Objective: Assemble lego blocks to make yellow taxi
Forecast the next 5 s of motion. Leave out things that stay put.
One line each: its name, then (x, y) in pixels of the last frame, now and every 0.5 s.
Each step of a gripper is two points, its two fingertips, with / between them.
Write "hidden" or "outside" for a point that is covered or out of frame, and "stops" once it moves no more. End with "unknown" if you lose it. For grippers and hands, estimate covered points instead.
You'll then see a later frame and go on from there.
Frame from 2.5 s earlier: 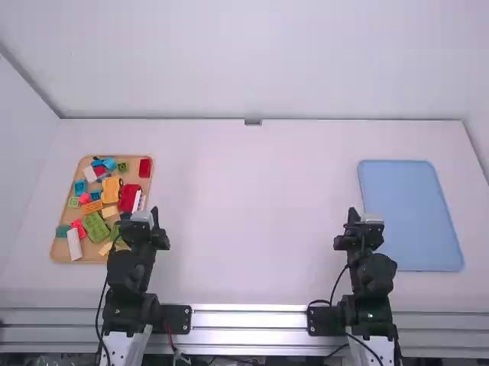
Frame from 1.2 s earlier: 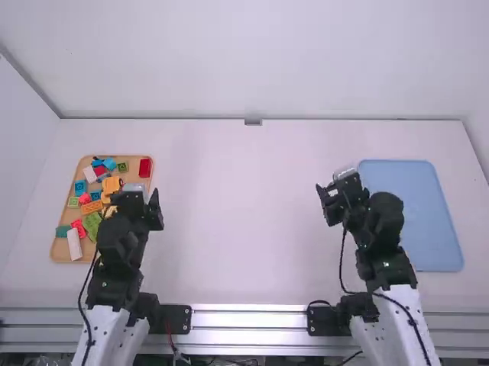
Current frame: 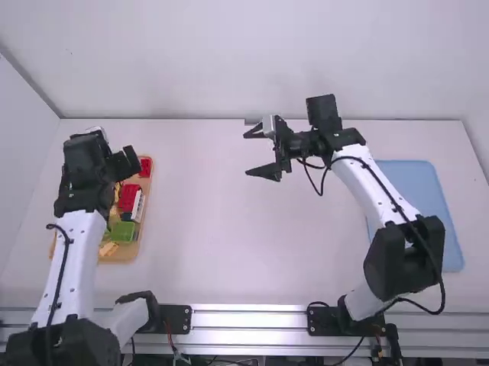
robot's left gripper: (97, 164)/(131, 153) (92, 173)/(124, 159) (84, 165)/(117, 152) (66, 179)/(97, 161) (62, 182)/(92, 165) (81, 189)/(111, 181) (97, 194)/(120, 190) (97, 195)/(118, 191) (100, 195)/(120, 191) (101, 197)/(120, 193) (102, 198)/(123, 194)
robot's right gripper: (247, 173)/(244, 138) (230, 166)/(233, 134) (234, 165)/(240, 134) (234, 165)/(240, 134) (234, 164)/(240, 133) (232, 164)/(238, 132) stops

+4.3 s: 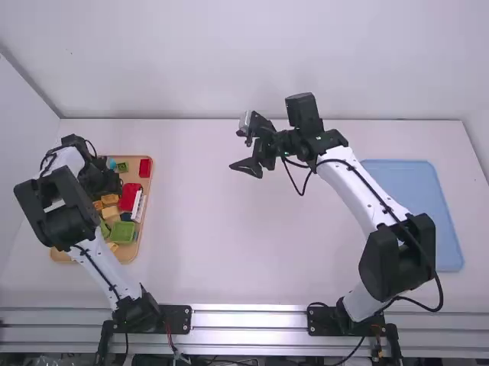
yellow lego car base with wheels: (112, 191) (112, 191) (110, 189) (109, 186) (175, 188) (229, 202) (245, 220) stops
robot's left gripper: (101, 197)/(121, 193) (103, 198)/(123, 195) (105, 197)/(120, 194) (100, 191)/(117, 187) (162, 175)/(174, 183) (224, 200)/(228, 215) (238, 212)/(238, 232) (230, 188)/(237, 215) (148, 161)/(182, 165) (101, 189)/(132, 170) (75, 220)/(94, 189)
robot's right gripper: (231, 166)/(236, 134) (231, 165)/(236, 134) (231, 166)/(236, 134) (232, 165)/(238, 133) (248, 158)/(256, 129) (275, 147)/(286, 120) (272, 153)/(282, 124) (272, 153)/(281, 124) (263, 156)/(270, 125) (240, 168)/(244, 134) (233, 176)/(236, 141)

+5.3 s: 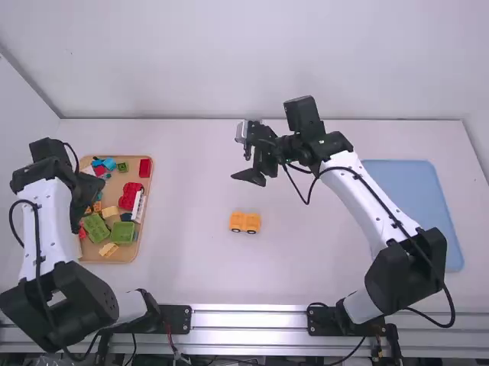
robot's left gripper: (76, 226)/(94, 194) (90, 235)/(103, 204) (99, 249)/(104, 224) (105, 252)/(100, 232) (117, 255)/(110, 237) (110, 251)/(103, 236) (109, 250)/(103, 240) (111, 249)/(103, 237) (112, 243)/(107, 235) (112, 244)/(107, 238) (110, 243)/(108, 239)

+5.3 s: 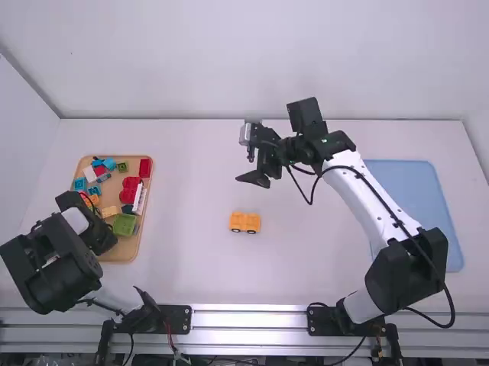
light yellow lego brick: hidden hidden hidden hidden (135, 165) (194, 157) (211, 148) (222, 142) (226, 142) stops
robot's left gripper: (111, 247)/(105, 239) (108, 249)/(104, 245) (106, 247)/(103, 244) (85, 210)/(84, 206) (148, 165)/(152, 164) (204, 167)/(208, 169) (216, 154)/(220, 156) (222, 147)/(226, 149) (231, 147)/(235, 149) stops
robot's right gripper: (237, 178)/(240, 144) (237, 179)/(240, 145) (238, 180)/(240, 145) (239, 170)/(244, 136) (246, 145)/(259, 120) (240, 148)/(247, 132) (232, 151)/(238, 135) (222, 147)/(232, 132) (222, 139)/(233, 127) (221, 142)/(231, 131) (219, 142)/(225, 136)

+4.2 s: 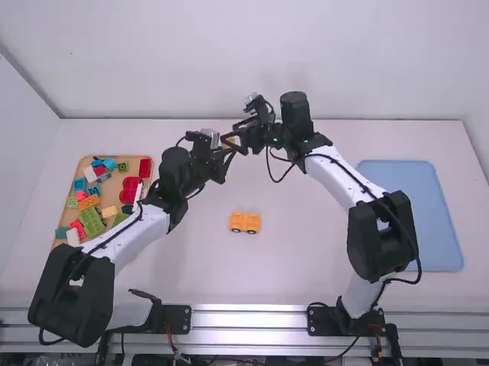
light yellow lego brick: (227, 142) (227, 141) (230, 140) (248, 142) (290, 162) hidden hidden hidden (280, 221) stops
robot's left gripper: (231, 147)/(234, 148) (229, 146)/(233, 148) (229, 146)/(233, 148) (217, 149)/(243, 157) (205, 154)/(233, 158) (200, 155)/(229, 160) (186, 156)/(216, 159) (186, 156)/(215, 160) (185, 162)/(215, 166) (222, 188)/(228, 219) (237, 204)/(233, 235)
robot's right gripper: (222, 139)/(233, 127) (218, 143)/(227, 134) (219, 142)/(224, 136) (240, 133)/(246, 130) (285, 171)/(293, 166) (283, 221)/(285, 212) (279, 225)/(279, 216) (277, 235)/(278, 210) (275, 208)/(280, 178) (293, 205)/(302, 177) (286, 222)/(294, 193)

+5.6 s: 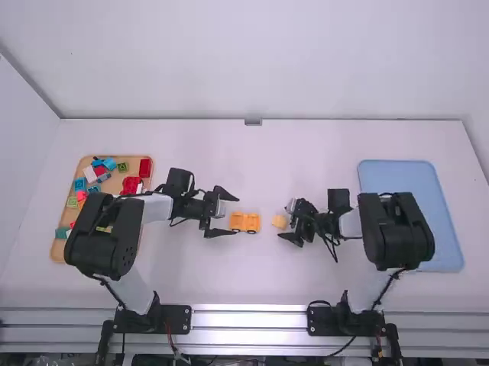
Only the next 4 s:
light yellow lego brick: (280, 221) (280, 221) (277, 223) (270, 222) (262, 220) (260, 219) (259, 218) (257, 219) (254, 220)
robot's left gripper: (239, 201)/(236, 232) (238, 202)/(236, 233) (237, 203)/(235, 234) (245, 209)/(242, 238) (247, 211)/(244, 240) (247, 210)/(245, 236) (247, 212)/(245, 238) (246, 217)/(245, 233) (246, 217)/(245, 233)
robot's right gripper: (278, 234)/(284, 208) (278, 227)/(280, 214) (273, 228)/(274, 219) (271, 223)/(271, 215) (261, 225)/(261, 216) (261, 223)/(261, 214) (261, 223)/(261, 214) (260, 224)/(260, 215) (254, 225)/(254, 216)

